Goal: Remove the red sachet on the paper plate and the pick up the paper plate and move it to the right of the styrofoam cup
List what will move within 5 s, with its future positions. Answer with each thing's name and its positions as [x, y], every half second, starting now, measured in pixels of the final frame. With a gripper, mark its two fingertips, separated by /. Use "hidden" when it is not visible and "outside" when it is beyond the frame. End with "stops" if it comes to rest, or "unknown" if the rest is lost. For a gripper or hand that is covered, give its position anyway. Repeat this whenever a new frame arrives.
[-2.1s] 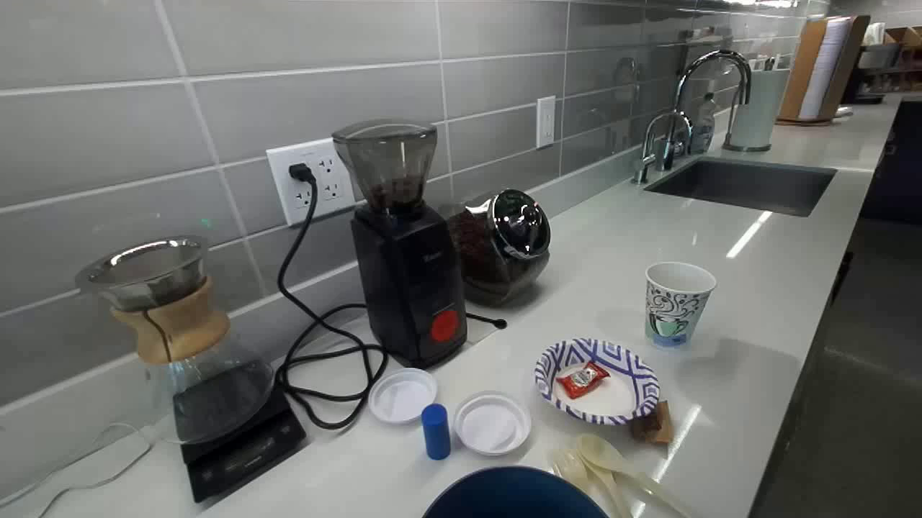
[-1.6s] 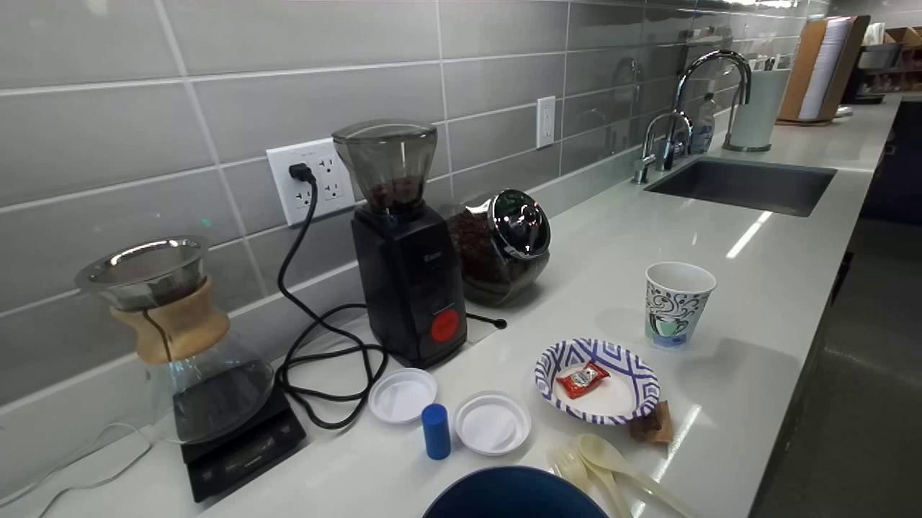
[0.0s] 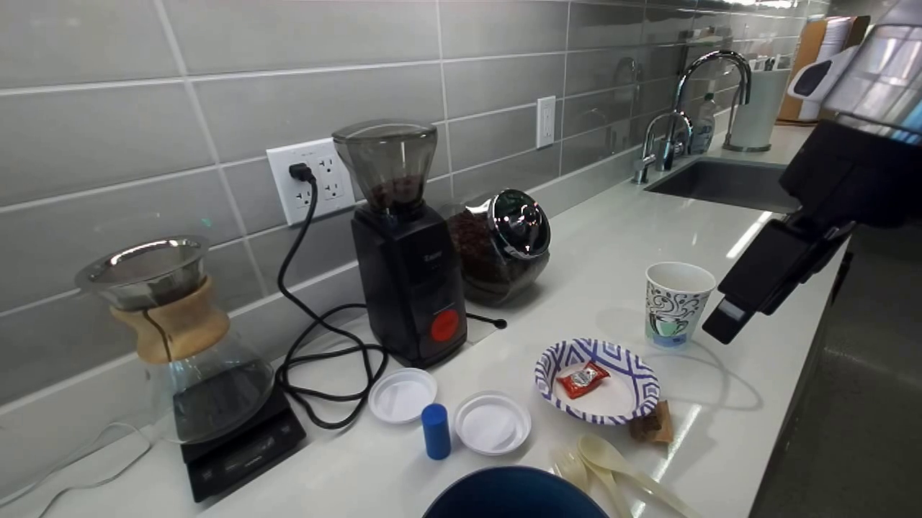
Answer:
blue and white patterned paper plate: [596, 381] [596, 381] [596, 381] [596, 381] [596, 381] [596, 381] [589, 380] [574, 374] stops
gripper: [757, 308]/[717, 334] [703, 324]/[660, 360] [668, 349]/[612, 373] [646, 357]/[584, 374] [646, 359]/[579, 368] [631, 368]/[564, 370] [601, 384]/[553, 385] [576, 379]/[564, 378] [572, 377]/[571, 377] [567, 369]/[566, 369] [629, 392]/[628, 392]

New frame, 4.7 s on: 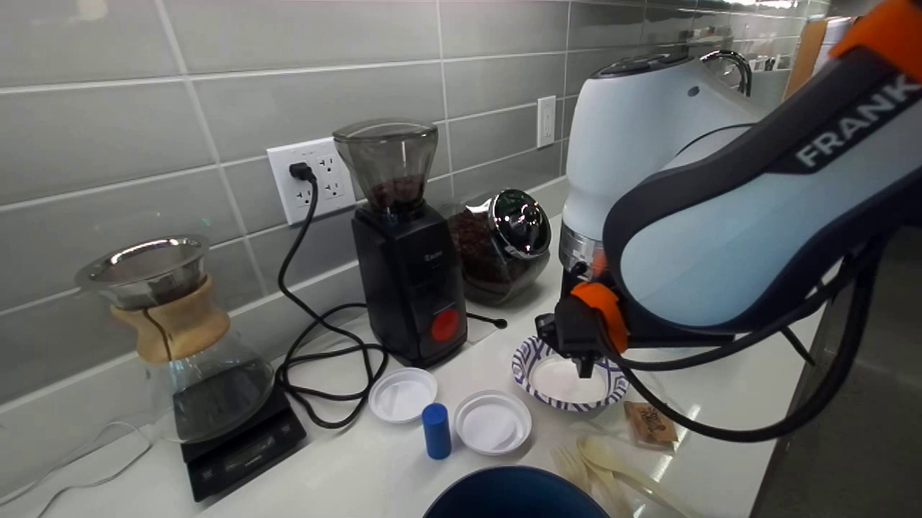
blue and white patterned paper plate: [571, 371] [571, 371] [571, 371] [571, 371] [571, 371] [571, 371] [571, 371] [563, 370] [553, 361] [561, 307] [655, 213]
gripper: [581, 370]/[580, 370] [677, 409]/[676, 409] [712, 421]/[711, 421] [709, 428]/[680, 427] [715, 413]/[640, 409] [704, 345]/[624, 334] [658, 358]/[589, 347] [624, 375]/[582, 369] [595, 364]/[587, 363] [602, 298]/[599, 298] [713, 210]/[711, 209]

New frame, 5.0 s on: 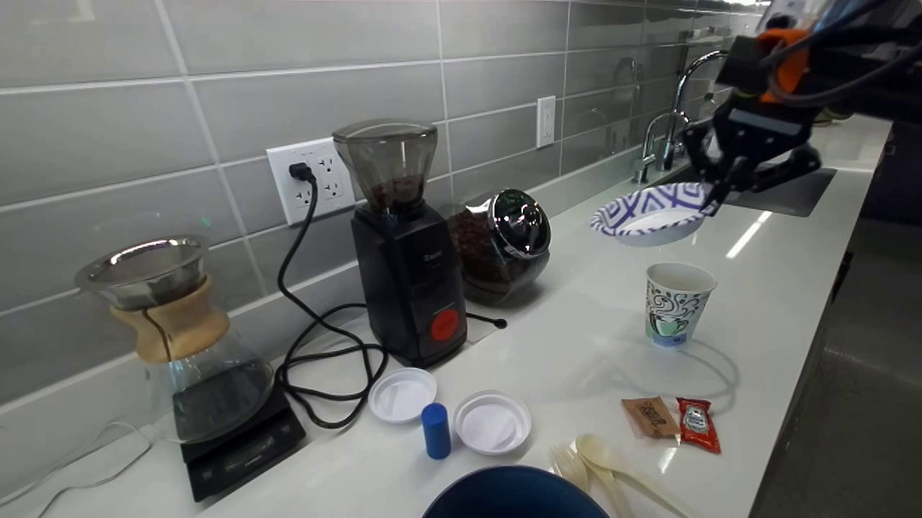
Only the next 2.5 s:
blue and white patterned paper plate: [655, 213] [703, 203] [716, 196] [675, 195] [671, 233] [674, 252]
gripper: [713, 210]/[711, 209] [795, 199]/[792, 198] [777, 186]/[775, 185] [705, 195]/[704, 193] [694, 245]/[693, 244] [699, 259]/[691, 249]

